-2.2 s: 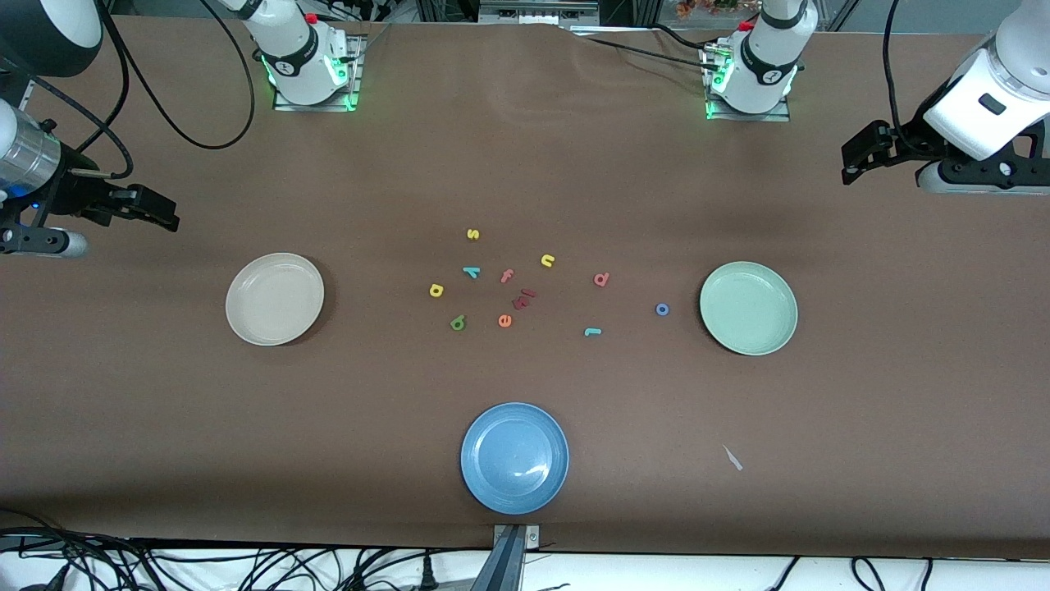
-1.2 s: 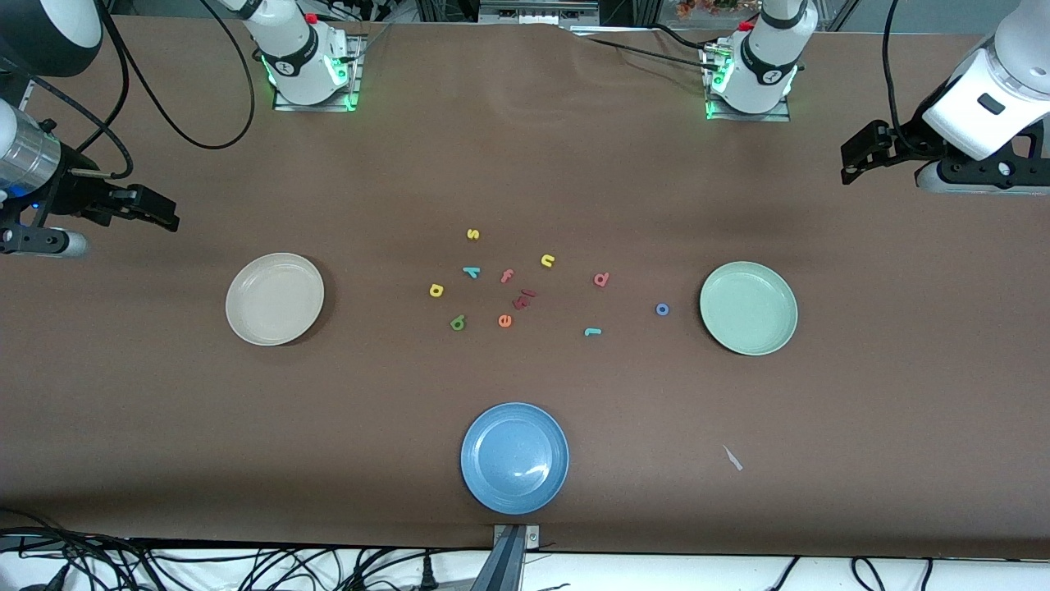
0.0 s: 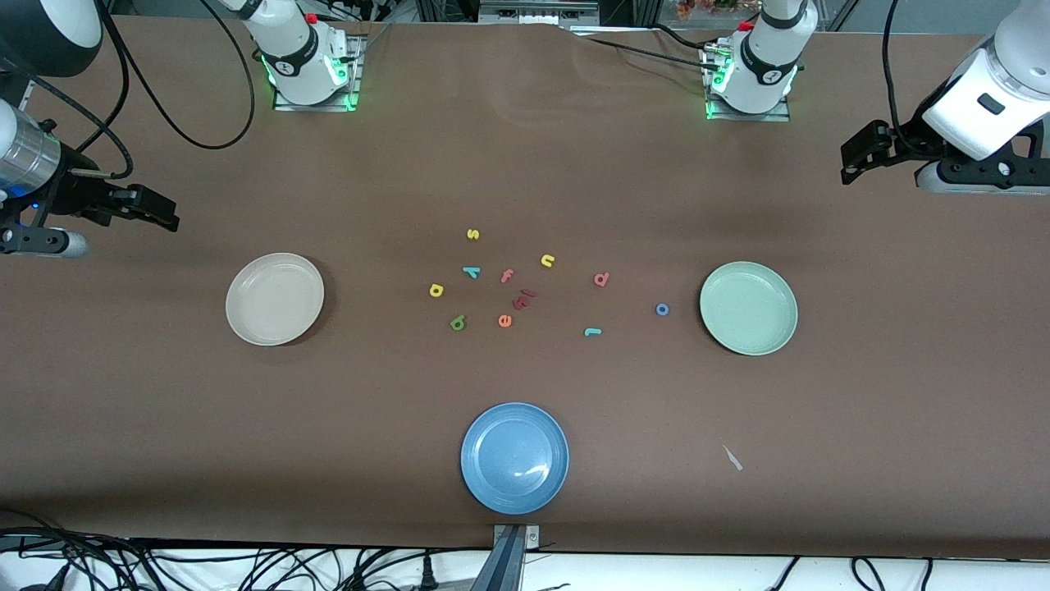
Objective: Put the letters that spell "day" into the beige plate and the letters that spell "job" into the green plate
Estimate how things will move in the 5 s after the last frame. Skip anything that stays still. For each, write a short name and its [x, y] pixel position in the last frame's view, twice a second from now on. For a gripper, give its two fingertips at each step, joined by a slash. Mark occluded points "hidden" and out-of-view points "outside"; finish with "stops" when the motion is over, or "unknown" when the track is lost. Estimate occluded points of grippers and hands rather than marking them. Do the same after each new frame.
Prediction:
robot's right gripper: [113, 221]/[174, 226] [113, 221]/[175, 226] [119, 223]/[179, 228] [152, 235]/[210, 237] [225, 266]/[280, 263] [325, 289]/[373, 293] [388, 295]/[431, 305] [409, 293]/[449, 303] [413, 289]/[452, 297] stops

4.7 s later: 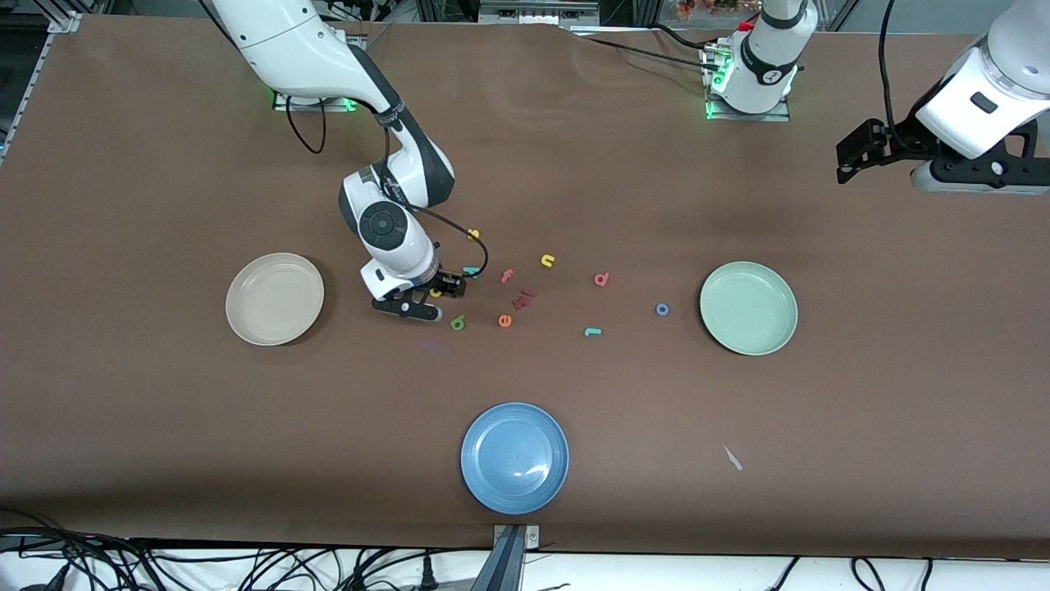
yellow letter: [436, 291] [436, 291] [435, 292] [435, 292] [417, 297] [364, 298] [307, 294] [281, 292] hidden hidden [307, 289]
robot's left gripper: [839, 177]/[906, 180] [839, 177]/[906, 180] [839, 177]/[906, 180] [839, 177]/[906, 180] [839, 177]/[905, 180] [839, 177]/[905, 180] [839, 177]/[905, 180] [839, 177]/[905, 180] [827, 181]/[893, 185] [738, 222]/[795, 233] [678, 267]/[727, 281]
robot's right gripper: [419, 287]/[453, 294] [422, 288]/[449, 293] [426, 289]/[443, 293] [428, 290]/[440, 292] [417, 295]/[429, 298] [359, 294]/[373, 296] [287, 291]/[300, 290] [270, 292]/[293, 290] [311, 289]/[354, 291] [369, 295]/[411, 307] [401, 309]/[439, 326]

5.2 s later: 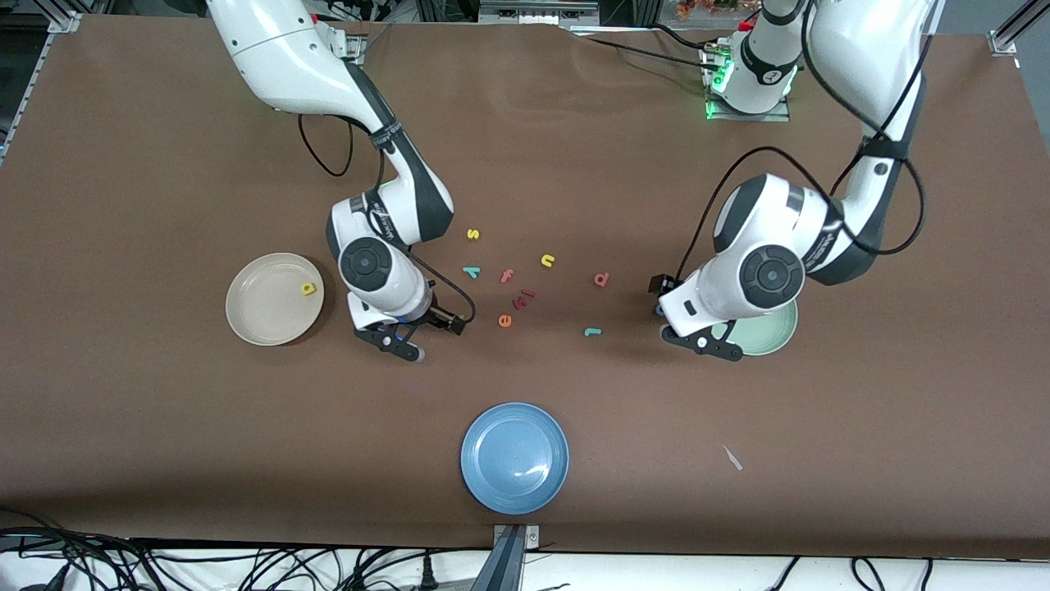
green letter: [458, 322] hidden hidden [458, 322] [458, 322] [458, 322] [458, 322] [458, 322] hidden hidden [339, 297]
robot's left gripper: [662, 290]/[708, 304] [656, 305]/[688, 315] [643, 299]/[673, 308] [648, 301]/[676, 310] [651, 304]/[670, 310] [658, 308]/[670, 311] [722, 300]/[735, 305] [763, 296]/[775, 300] [754, 298]/[771, 303] [732, 297]/[773, 313] [661, 280]/[704, 298]
robot's right gripper: [413, 311]/[451, 328] [427, 310]/[466, 326] [431, 312]/[469, 328] [437, 311]/[471, 323] [442, 315]/[469, 325] [445, 317]/[465, 324] [448, 318]/[463, 323] [450, 320]/[463, 324] [443, 324]/[456, 327] [403, 308]/[417, 310] [320, 291]/[334, 290]

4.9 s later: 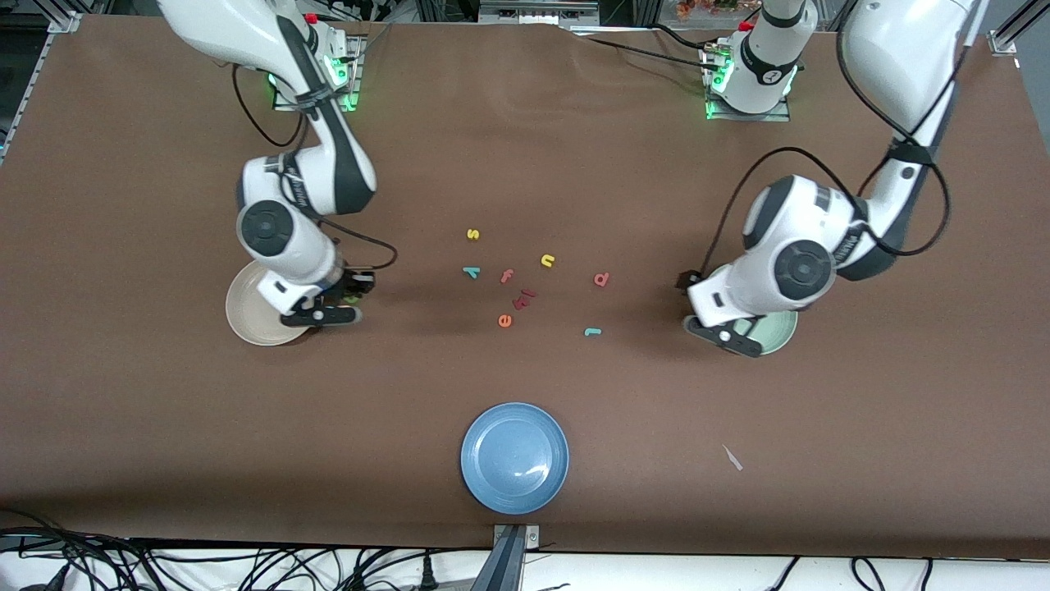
green letter: [351, 297] [302, 297] hidden [285, 299] stops
robot's left gripper: [687, 289]/[730, 307] [602, 252]/[643, 269] [588, 257]/[617, 270] [590, 269]/[607, 276] [596, 275]/[608, 279] [633, 289]/[646, 294] [728, 299]/[741, 305] [738, 289]/[749, 295] [724, 286]/[741, 295] [720, 289]/[759, 310] [717, 305]/[759, 328]
robot's right gripper: [343, 295]/[358, 294] [267, 289]/[282, 287] [280, 293]/[322, 288] [359, 284]/[403, 285] [414, 282]/[457, 283] [440, 275]/[482, 278] [444, 275]/[485, 277] [449, 273]/[486, 274] [450, 273]/[483, 274] [456, 273]/[482, 273] [462, 272]/[480, 273]

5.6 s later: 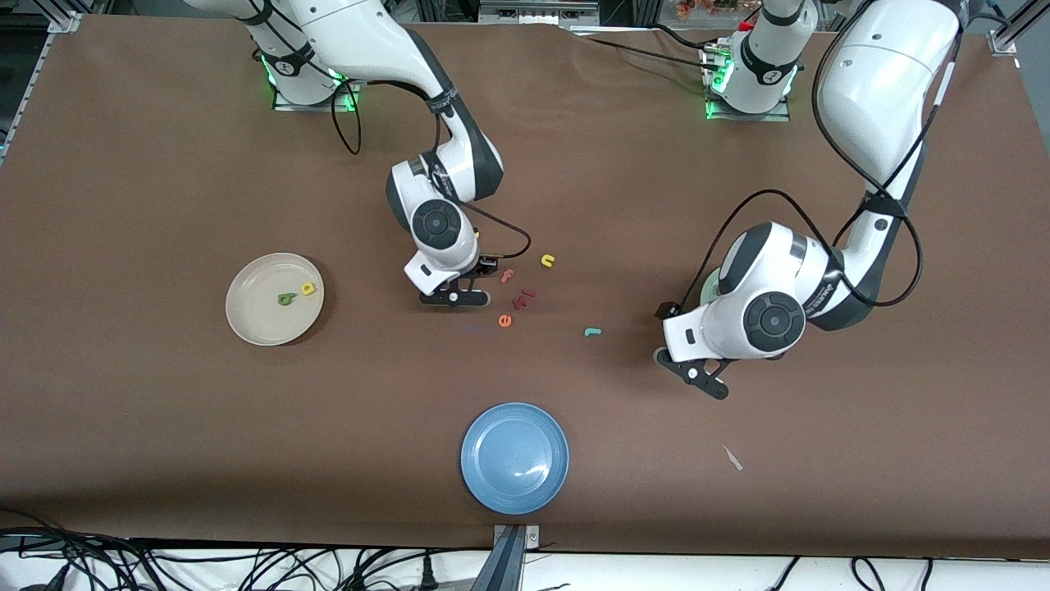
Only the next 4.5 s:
robot's left gripper: [667, 319]/[707, 343] [637, 324]/[679, 343] [600, 327]/[644, 341] [580, 327]/[623, 337] [585, 321]/[622, 344] [601, 313]/[623, 351] [604, 306]/[612, 337] [602, 310]/[607, 336] [596, 318]/[599, 335] [596, 325]/[597, 329]
robot's right gripper: [459, 272]/[476, 273] [396, 286]/[414, 285] [296, 288]/[314, 285] [254, 290]/[288, 284] [265, 288]/[312, 278] [279, 277]/[329, 265] [274, 265]/[325, 247] [193, 231]/[254, 212] [119, 195]/[183, 183] [114, 201]/[178, 194]

